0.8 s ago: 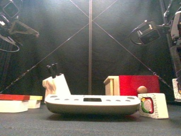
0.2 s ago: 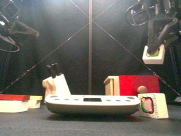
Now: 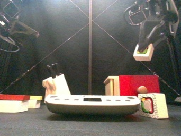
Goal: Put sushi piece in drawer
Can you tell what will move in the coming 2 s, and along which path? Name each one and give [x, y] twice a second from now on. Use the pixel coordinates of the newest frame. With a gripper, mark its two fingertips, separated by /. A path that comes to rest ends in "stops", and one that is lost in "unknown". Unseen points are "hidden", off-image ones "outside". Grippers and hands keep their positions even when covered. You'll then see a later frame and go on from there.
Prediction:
wooden sushi roll piece: [143, 52] [131, 60] [135, 66] [136, 69] hidden
robot's right gripper: [139, 47]/[143, 54] [129, 55]/[134, 60] [133, 63]/[139, 67] [133, 64]/[139, 68] [132, 65]/[140, 69]

